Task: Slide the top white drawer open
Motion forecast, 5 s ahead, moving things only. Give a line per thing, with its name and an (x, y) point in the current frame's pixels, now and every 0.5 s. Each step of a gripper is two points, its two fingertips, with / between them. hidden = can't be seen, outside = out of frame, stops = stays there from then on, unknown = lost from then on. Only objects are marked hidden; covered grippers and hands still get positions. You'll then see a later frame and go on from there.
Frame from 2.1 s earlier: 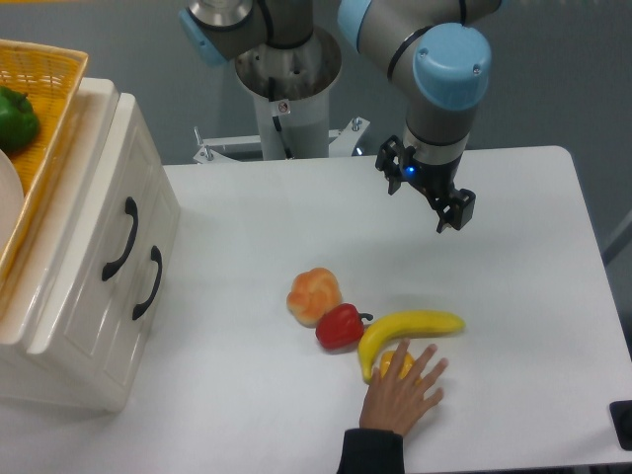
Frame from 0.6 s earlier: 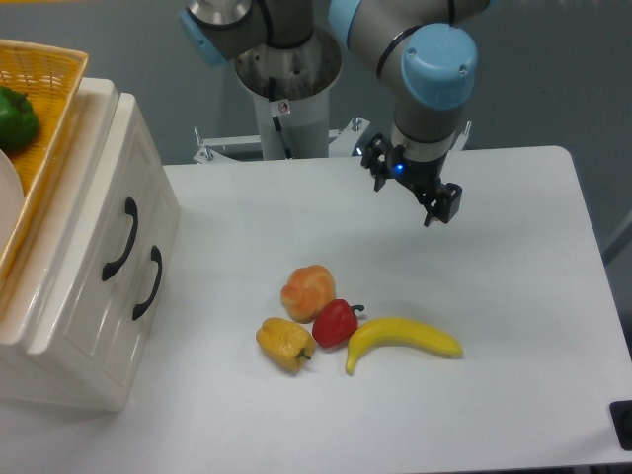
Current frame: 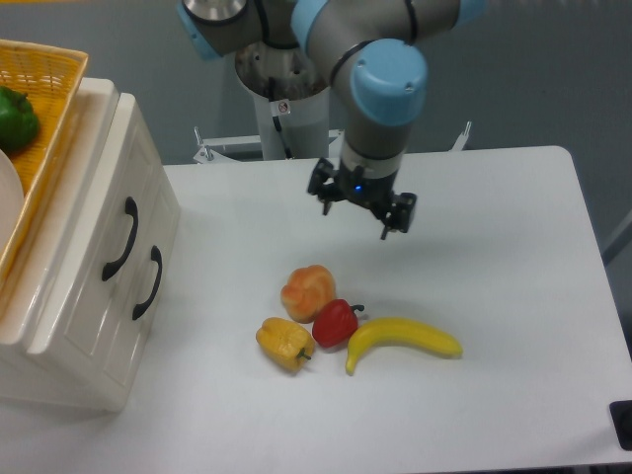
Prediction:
gripper: (382, 233)/(329, 211) (328, 242)/(272, 227) (301, 249)/(242, 239) (275, 247)/(215, 239) (248, 247)/(189, 240) (232, 250)/(172, 240) (214, 253)/(155, 240) (200, 252)/(140, 238) (189, 251)/(130, 236) (186, 253)/(127, 238) (182, 252)/(123, 235)

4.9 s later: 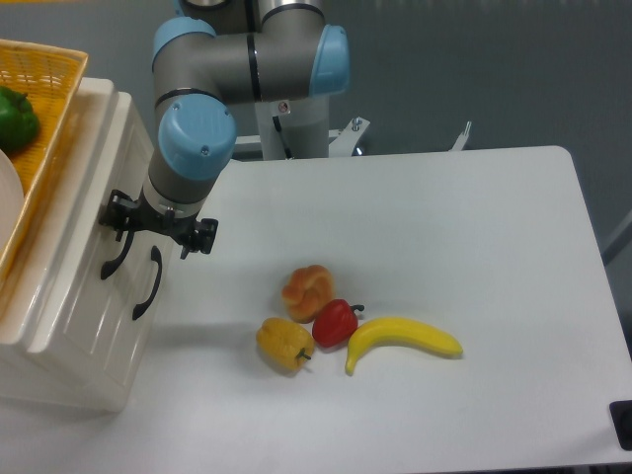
top white drawer: (50, 234) (50, 234) (55, 234) (63, 236) (74, 238) (92, 241) (106, 242) (118, 244) (129, 245) (135, 246) (136, 247)
gripper: (182, 252)/(123, 235) (185, 253)/(127, 237) (193, 253)/(135, 238) (198, 253)/(140, 239) (213, 256)/(155, 243) (236, 259)/(178, 246) (253, 258)/(196, 247) (267, 261)/(209, 248) (285, 263)/(227, 251) stops

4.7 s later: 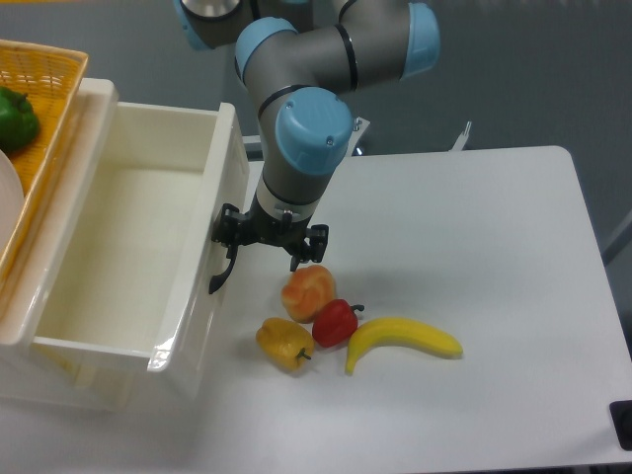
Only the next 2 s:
gripper: (291, 264)/(233, 253) (289, 265)/(231, 253) (290, 266)/(233, 254) (300, 265)/(242, 254) (332, 269)/(275, 248)

